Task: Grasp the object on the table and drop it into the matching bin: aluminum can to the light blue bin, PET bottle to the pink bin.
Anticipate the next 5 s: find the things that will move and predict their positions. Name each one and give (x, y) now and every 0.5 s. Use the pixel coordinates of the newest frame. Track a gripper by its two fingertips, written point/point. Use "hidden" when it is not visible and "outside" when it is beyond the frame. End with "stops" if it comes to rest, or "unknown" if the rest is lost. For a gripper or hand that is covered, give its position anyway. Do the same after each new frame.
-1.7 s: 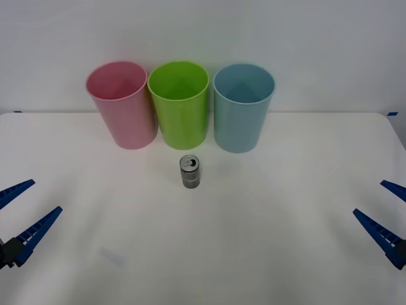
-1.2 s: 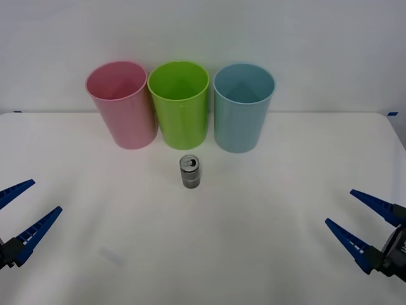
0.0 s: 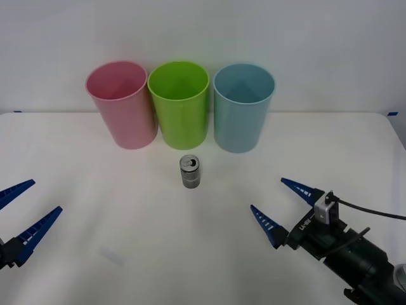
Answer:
aluminum can: (190, 172) (190, 172) (190, 172) (190, 172) (190, 172) (190, 172) (191, 171) (193, 170) (196, 169) (208, 165) (226, 146)
robot's right gripper: (254, 205)/(281, 181) (229, 199)/(256, 175) (210, 194)/(237, 172) (193, 188)/(219, 167) (180, 183)/(206, 162) (174, 178)/(201, 157) (172, 178)/(198, 158) (183, 170)/(189, 166) (183, 167)/(185, 165) (199, 161)/(200, 160) (215, 140)/(217, 139)

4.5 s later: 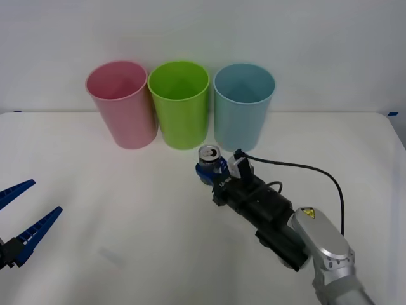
aluminum can: (209, 165) (227, 143) (250, 112) (267, 77) (268, 58) (257, 53) (252, 53) hidden hidden hidden hidden
robot's right gripper: (200, 160)/(202, 159) (216, 138)/(218, 137) (237, 106)/(239, 105) (255, 71)/(257, 70) (258, 51)/(260, 50) (248, 46)/(250, 45) (243, 47)/(245, 46) (232, 49)/(253, 44) (226, 51)/(261, 42) (233, 70)/(269, 56) (249, 108)/(285, 89)

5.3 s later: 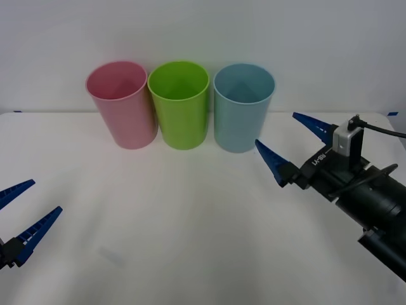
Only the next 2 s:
robot's right gripper: (259, 138)/(293, 114) (279, 178)/(311, 147) (298, 209)/(328, 175) (312, 231)/(340, 195) (313, 244)/(340, 208)

